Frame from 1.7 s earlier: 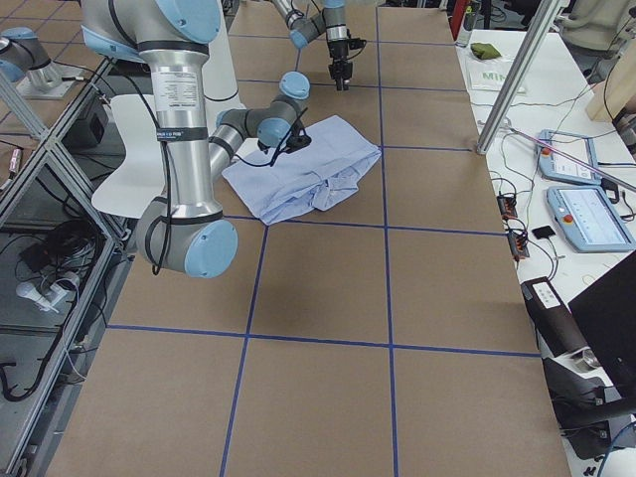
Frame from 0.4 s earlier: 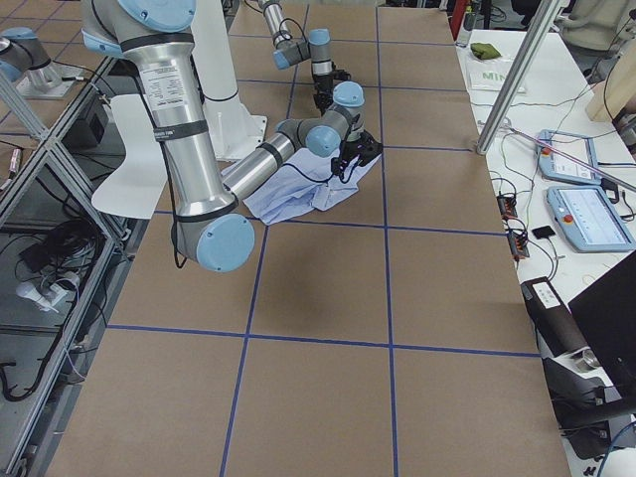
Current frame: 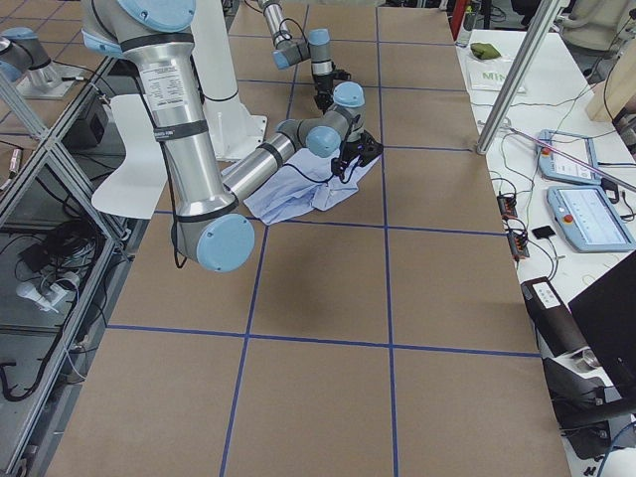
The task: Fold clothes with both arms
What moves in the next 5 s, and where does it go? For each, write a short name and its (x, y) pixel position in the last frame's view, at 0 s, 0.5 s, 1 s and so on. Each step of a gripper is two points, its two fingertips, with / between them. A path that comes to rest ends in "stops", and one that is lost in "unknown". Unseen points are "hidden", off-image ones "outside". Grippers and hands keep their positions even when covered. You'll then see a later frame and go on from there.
light blue shirt: (302, 168) (321, 159) (340, 150) (352, 145) stops
robot's left gripper: (326, 121)/(330, 122) (333, 117)/(333, 117) (369, 106)/(369, 106) (407, 107)/(408, 107) (403, 100)/(408, 102) (389, 86)/(394, 86) (387, 83)/(392, 83) (387, 82)/(392, 83) (387, 79)/(392, 80) (388, 78)/(392, 78) (383, 74)/(387, 74)
robot's right gripper: (362, 163)/(343, 178) (362, 163)/(343, 178) (362, 163)/(343, 177) (364, 156)/(345, 171) (356, 141)/(341, 158) (340, 134)/(331, 151) (324, 139)/(322, 154) (316, 152)/(317, 165) (314, 174)/(316, 187) (324, 165)/(327, 177) (335, 160)/(338, 171)

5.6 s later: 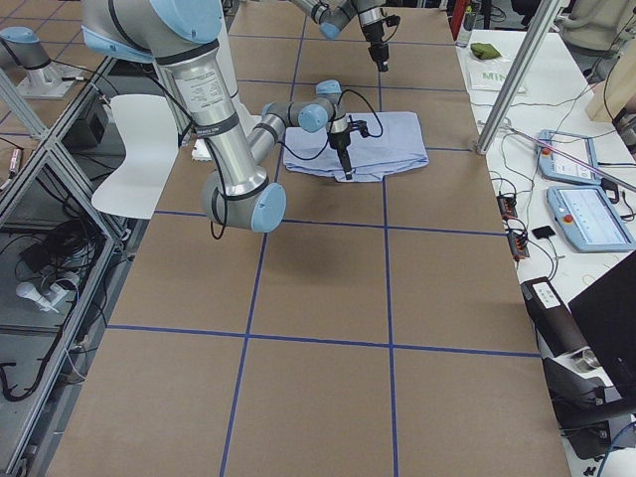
robot's left gripper: (382, 72)/(386, 72) (384, 67)/(388, 67) (384, 66)/(389, 66) (384, 67)/(388, 66) (384, 67)/(388, 66) (384, 66)/(388, 66) (384, 66)/(388, 66) (384, 66)/(388, 66) (362, 75)/(367, 75) (317, 97)/(323, 97) (295, 108)/(302, 108)
robot's right gripper: (347, 171)/(351, 182) (349, 170)/(350, 183) (333, 148)/(322, 163) (316, 147)/(299, 160) (302, 156)/(286, 166) (300, 159)/(284, 169) (295, 165)/(289, 169) (293, 163)/(292, 163) (292, 160)/(292, 160) stops

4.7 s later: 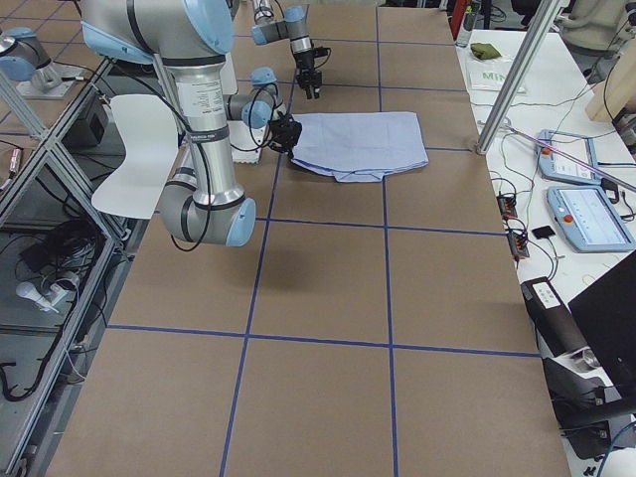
light blue shirt: (358, 145) (358, 145) (358, 145) (358, 145) (355, 145) (349, 145) (344, 145) (352, 147) (357, 146) (364, 146) (368, 147)
robot's left gripper: (304, 103)/(311, 103) (292, 110)/(299, 110) (289, 115)/(296, 115) (289, 119)/(293, 119) (291, 118)/(291, 118) (283, 107)/(283, 107) (290, 88)/(290, 88) (328, 82)/(328, 82) (353, 89)/(353, 89) (375, 94)/(375, 94) (389, 102)/(389, 102)
robot's right gripper: (291, 157)/(291, 157) (291, 157)/(290, 157) (291, 156)/(291, 157) (292, 155)/(291, 155) (291, 155)/(291, 156) (280, 148)/(279, 148) (285, 132)/(285, 132) (323, 129)/(322, 129) (355, 137)/(354, 137) (381, 144)/(380, 144) (396, 152)/(396, 152)

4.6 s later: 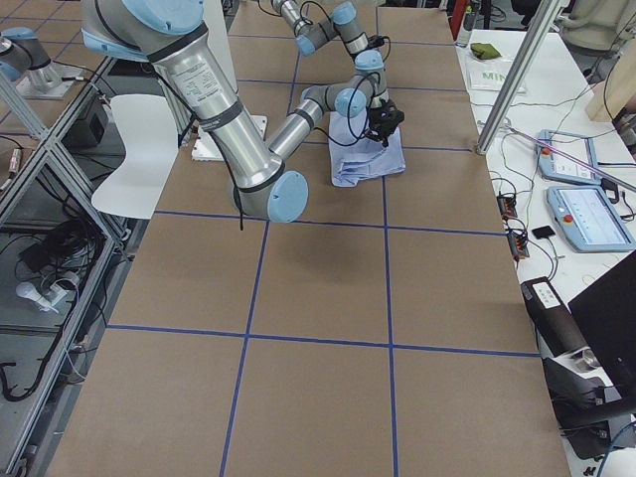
robot's left gripper: (378, 94)/(378, 94) (390, 104)/(390, 104) (397, 108)/(398, 107) (405, 95)/(412, 95) (396, 74)/(398, 77) (386, 37)/(383, 41) (384, 3)/(380, 7) outside outside outside outside
robot's right gripper: (384, 146)/(384, 146) (398, 154)/(397, 154) (407, 162)/(403, 164) (429, 160)/(412, 172) (430, 187)/(419, 206) (426, 236)/(425, 263) (408, 284)/(414, 316) (364, 291)/(366, 325) (349, 293)/(350, 327) (356, 295)/(358, 328) (360, 299)/(362, 332)

